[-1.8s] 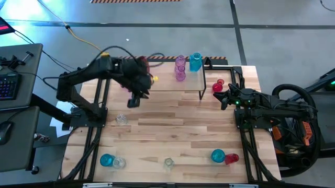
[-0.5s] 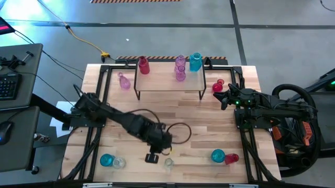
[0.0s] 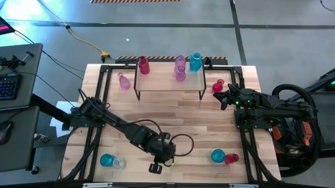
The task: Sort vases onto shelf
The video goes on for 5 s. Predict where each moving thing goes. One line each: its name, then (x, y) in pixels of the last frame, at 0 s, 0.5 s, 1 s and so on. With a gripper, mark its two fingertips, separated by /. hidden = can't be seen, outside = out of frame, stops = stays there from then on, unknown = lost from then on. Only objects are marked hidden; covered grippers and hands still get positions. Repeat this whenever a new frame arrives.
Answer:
clear faceted glass vase: (169, 164) (169, 164) hidden hidden hidden (171, 116) (168, 95) (165, 75) (162, 64) (161, 66) (161, 67)
robot's left gripper: (169, 157)/(168, 160) (170, 159)/(169, 162) (170, 159)/(169, 162) (170, 159)/(170, 160) (169, 144)/(169, 144) (164, 108)/(164, 108) (158, 77)/(158, 78) (159, 63)/(159, 63) stops

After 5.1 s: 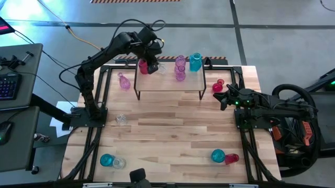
robot's left gripper: (158, 63)/(158, 63) (158, 62)/(159, 63) (159, 60)/(160, 61) (160, 59)/(160, 60) (160, 58)/(161, 60) (160, 57)/(161, 59) (160, 55)/(161, 58) (160, 51)/(161, 54) (150, 55)/(151, 58) (135, 66)/(137, 69) (132, 79)/(132, 83)

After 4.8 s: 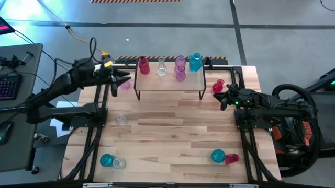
robot's left gripper: (130, 74)/(131, 77) (138, 84)/(138, 87) (150, 85)/(149, 87) (150, 86)/(150, 89) (150, 87)/(150, 90) (150, 87)/(150, 90) (150, 92)/(149, 95) (149, 95)/(148, 98) stops
robot's right gripper: (213, 95)/(214, 94) (213, 94)/(214, 93) (213, 97)/(213, 96) (213, 116)/(213, 116) (219, 112)/(219, 113) (216, 131)/(217, 130) (216, 147)/(217, 146) (221, 153)/(222, 152) (220, 155)/(222, 154) stops

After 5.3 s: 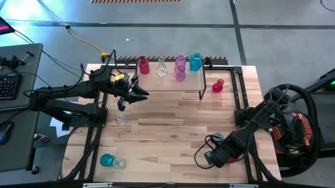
round teal glass vase: hidden hidden hidden hidden hidden hidden (199, 130) (198, 119) (198, 109) (195, 96) (197, 80)
robot's right gripper: (218, 156)/(218, 156) (216, 152)/(216, 152) (215, 151)/(215, 151) (211, 152)/(211, 152) (207, 151)/(207, 151) (203, 142)/(203, 142) (200, 131)/(200, 131) (199, 124)/(199, 124) (199, 110)/(199, 110) (196, 94)/(196, 94) (197, 78)/(197, 78)

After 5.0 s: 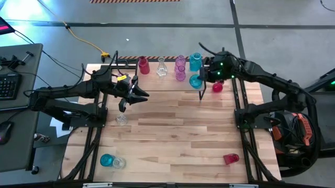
round teal glass vase: (197, 80) (197, 76) (193, 76) (194, 76) (192, 77) (192, 77) (193, 76) (194, 75) stops
robot's right gripper: (197, 78)/(197, 78) (198, 72)/(198, 72) (194, 72)/(194, 72) (196, 72)/(196, 72) (196, 72)/(196, 72) (191, 81)/(191, 81) (189, 82)/(189, 82) (193, 80)/(193, 80) (189, 80)/(189, 80) (187, 78)/(187, 78) (187, 76)/(187, 76)

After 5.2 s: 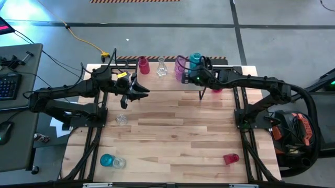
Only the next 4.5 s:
robot's left gripper: (150, 92)/(149, 95) (150, 92)/(149, 95) (150, 92)/(149, 95) (151, 92)/(150, 95) (155, 95)/(155, 98) (149, 108)/(150, 110) (138, 121)/(139, 122) (122, 123)/(124, 125) (120, 115)/(121, 117) (120, 115)/(121, 117)
robot's right gripper: (188, 76)/(188, 76) (190, 77)/(190, 77) (187, 73)/(187, 73) (206, 68)/(206, 68) (224, 68)/(224, 68) (232, 68)/(232, 68) (233, 67)/(233, 67) (232, 66)/(232, 66) (227, 72)/(227, 72) (226, 73)/(226, 73)

